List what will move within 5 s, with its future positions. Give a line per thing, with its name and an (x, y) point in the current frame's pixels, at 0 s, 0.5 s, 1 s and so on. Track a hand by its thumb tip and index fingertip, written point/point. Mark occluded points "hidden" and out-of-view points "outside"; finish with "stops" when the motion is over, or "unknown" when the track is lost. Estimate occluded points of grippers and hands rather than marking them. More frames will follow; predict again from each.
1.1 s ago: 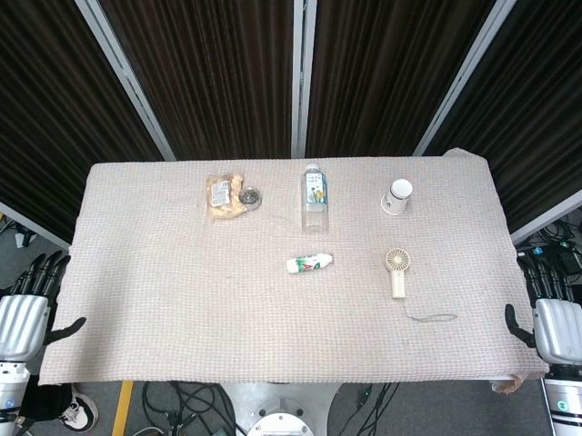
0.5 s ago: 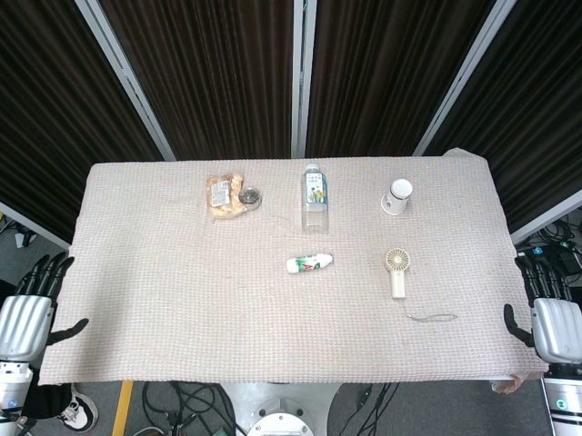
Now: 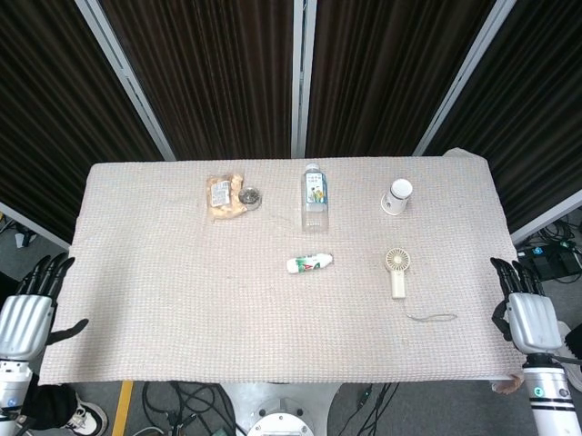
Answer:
left robot hand: (87, 321)/(74, 259) (82, 322)/(66, 260) (80, 322)/(66, 260) (77, 322)/(62, 261) (77, 322)/(61, 260) (76, 321)/(60, 260) (77, 320)/(62, 258) (86, 321)/(72, 259) (94, 322)/(83, 260) stops
right robot hand: (506, 302)/(492, 259) (464, 292)/(450, 256) (432, 296)/(415, 267) (419, 299)/(402, 273) (417, 300)/(400, 273) (416, 301)/(400, 273) (421, 292)/(404, 263) (472, 292)/(457, 253) (523, 304)/(508, 259) (523, 309)/(516, 258) (503, 322)/(518, 260)

